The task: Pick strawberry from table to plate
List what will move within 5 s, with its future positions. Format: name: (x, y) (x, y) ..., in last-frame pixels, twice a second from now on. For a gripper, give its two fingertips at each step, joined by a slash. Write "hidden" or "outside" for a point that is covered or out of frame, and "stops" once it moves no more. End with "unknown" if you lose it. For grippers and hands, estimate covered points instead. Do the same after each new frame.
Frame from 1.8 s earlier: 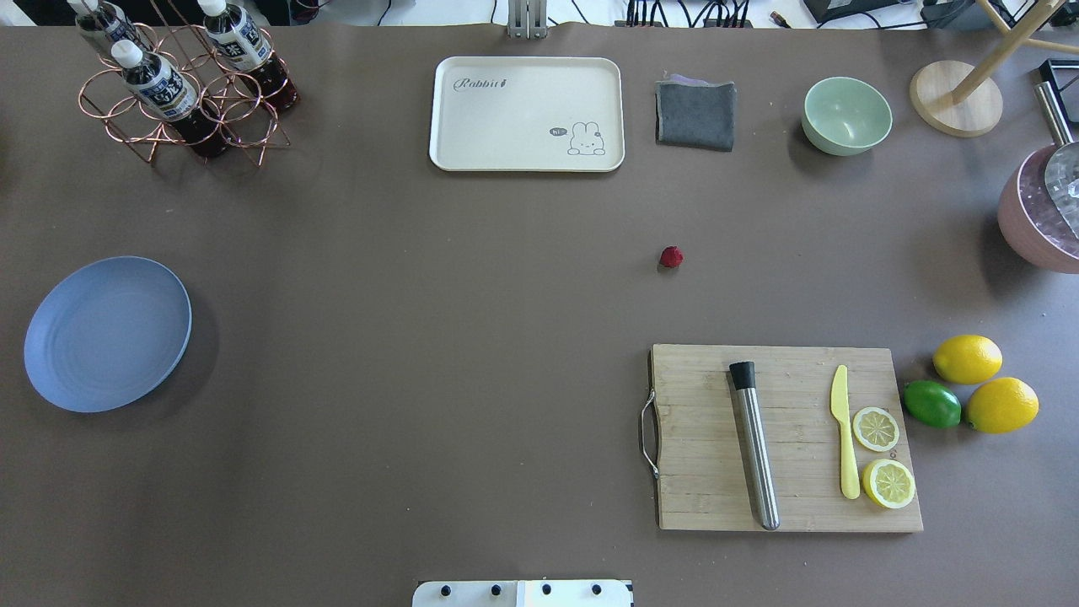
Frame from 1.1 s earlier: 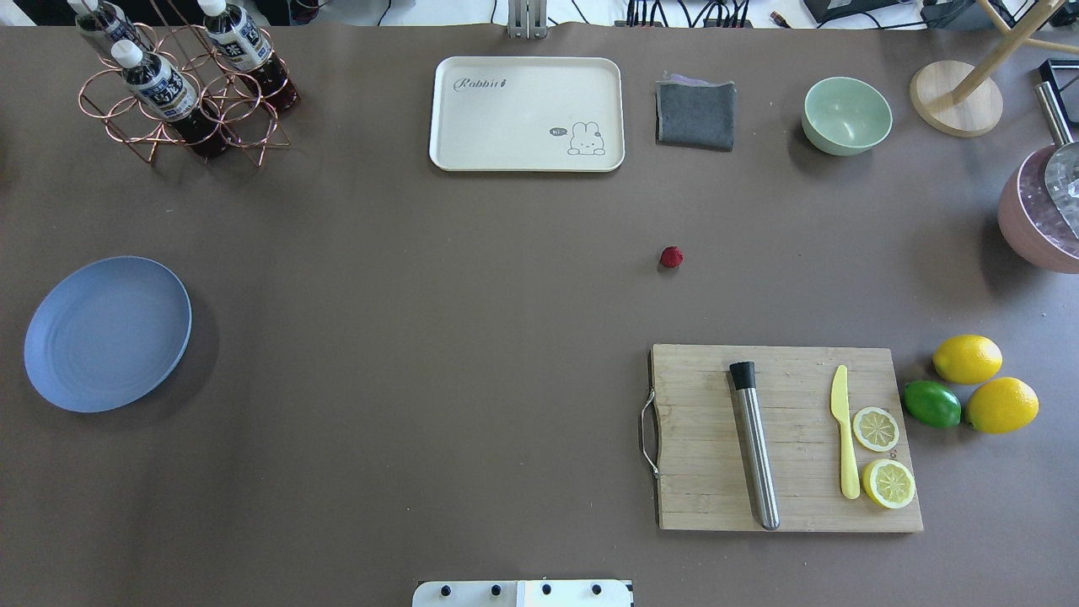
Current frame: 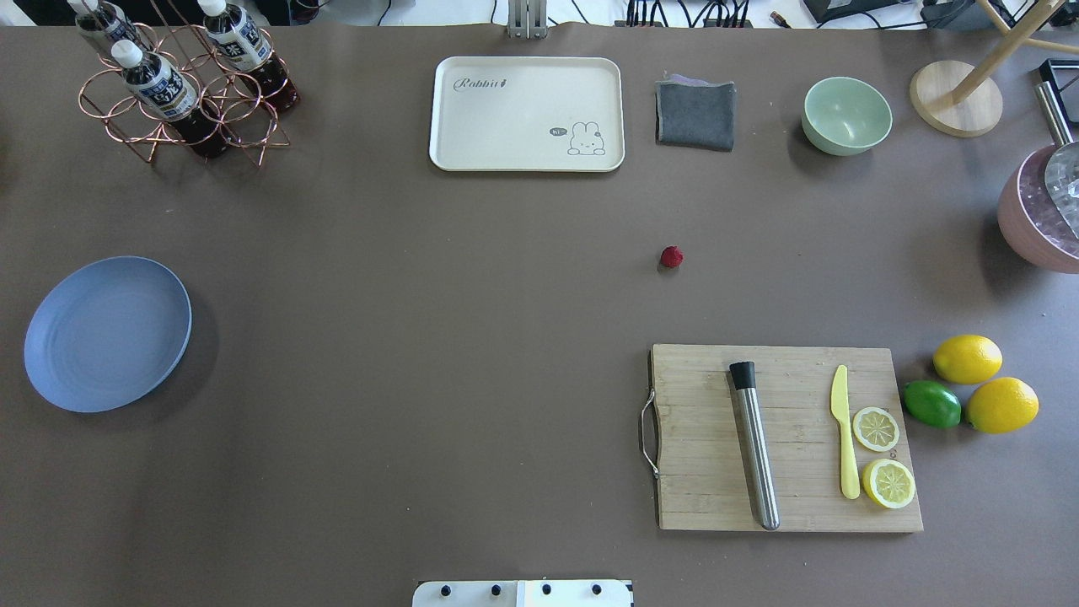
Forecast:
robot's left gripper: outside outside outside outside outside outside outside outside/(25, 314) (15, 312)/(64, 312) (34, 315)/(72, 316) (53, 316)/(64, 315)

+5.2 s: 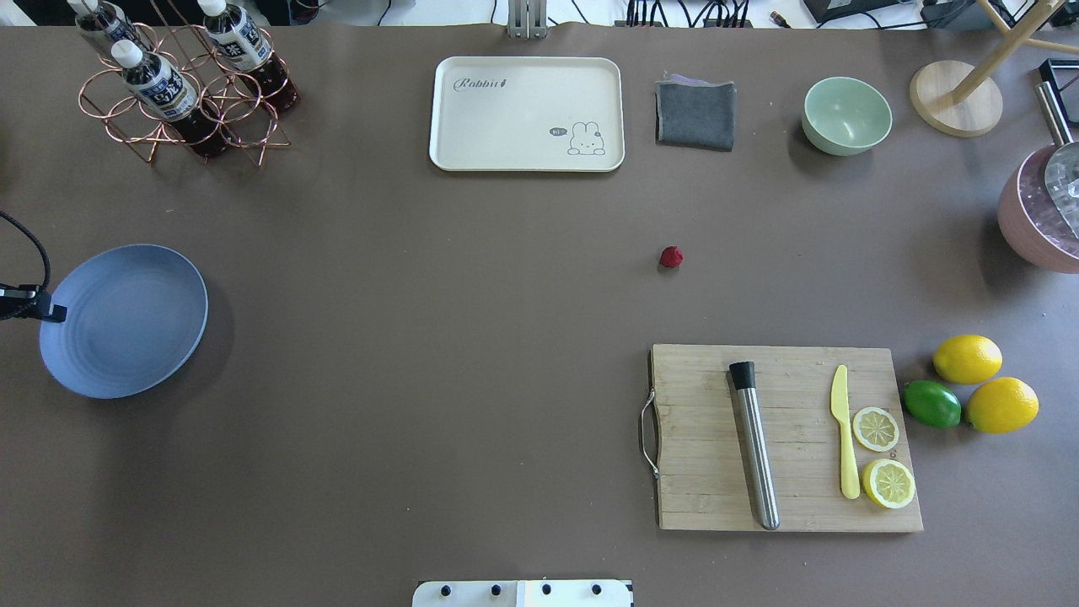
blue plate: (123, 320) (188, 291) (277, 272) (377, 269) (457, 322) (507, 357) (512, 359) stops
red strawberry: (671, 258) (671, 258) (671, 258) (671, 258) (671, 258) (671, 258) (671, 258) (671, 258) (654, 250) (594, 259) (527, 315)
robot's left gripper: (60, 314)/(65, 313) (106, 294)/(109, 293) (207, 285)/(209, 284) (296, 286)/(299, 285) (377, 339)/(380, 338) (428, 373)/(431, 372) (437, 377)/(440, 376) (436, 377)/(440, 376) (419, 379)/(453, 364) (367, 341)/(420, 318) (300, 304)/(355, 285)
robot's right gripper: outside outside (961, 215)/(1014, 211) (822, 217)/(879, 217) (724, 237)/(782, 237) (670, 243)/(727, 242) (654, 255)/(708, 253) (650, 259)/(691, 256) (643, 251)/(663, 251) (590, 250)/(611, 253) (516, 311)/(538, 315)

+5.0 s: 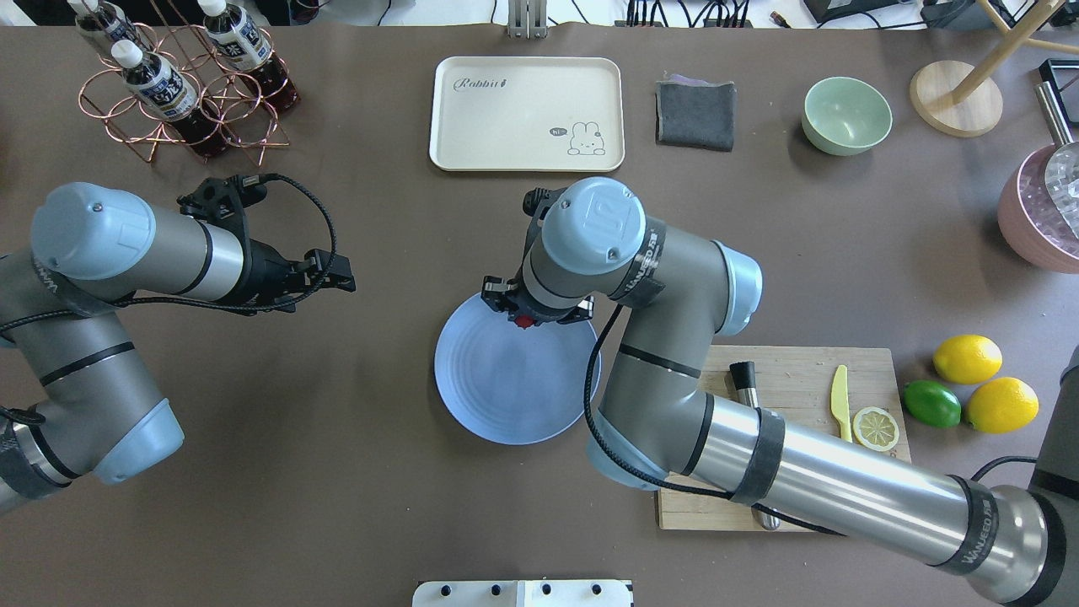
red strawberry: (524, 317) hidden hidden hidden (521, 359) stops
robot's left gripper: (299, 303)/(353, 285) (282, 299)/(337, 283) (280, 299)/(335, 282) (265, 291)/(321, 273) (141, 275)/(199, 264) outside/(30, 281) outside outside outside outside outside
robot's right gripper: (515, 313)/(536, 317) (505, 355)/(527, 358) (505, 359)/(532, 362) (511, 328)/(576, 337) (684, 248)/(752, 250) (944, 214)/(1006, 203) outside outside outside stops

